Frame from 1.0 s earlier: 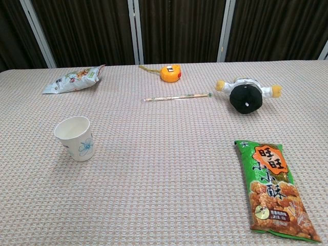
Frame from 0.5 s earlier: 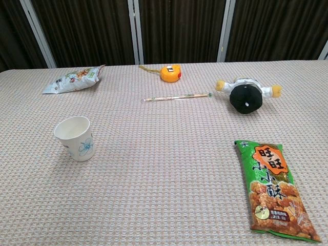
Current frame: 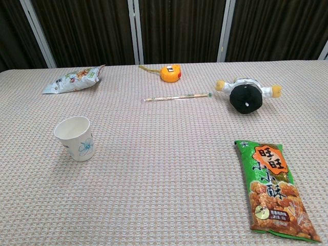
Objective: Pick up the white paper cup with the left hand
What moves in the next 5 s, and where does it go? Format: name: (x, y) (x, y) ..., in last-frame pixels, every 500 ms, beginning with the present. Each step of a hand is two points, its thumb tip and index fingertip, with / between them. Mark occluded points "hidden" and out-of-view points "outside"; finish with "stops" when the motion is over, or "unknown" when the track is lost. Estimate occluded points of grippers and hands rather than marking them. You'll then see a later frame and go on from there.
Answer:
white paper cup with blue flower: (76, 138) (76, 138) (76, 138) (76, 139) (85, 137) (105, 133) (90, 139) (85, 140) (85, 140) (87, 143) (111, 142)
left robot hand: outside (16, 138)/(44, 73) (52, 146)/(75, 96) (70, 149)/(85, 114) (82, 144)/(89, 118) (101, 141)/(106, 113) (84, 150)/(93, 123) (80, 154)/(92, 117) (86, 156)/(99, 125) (93, 158)/(102, 134) (123, 152)/(125, 127)

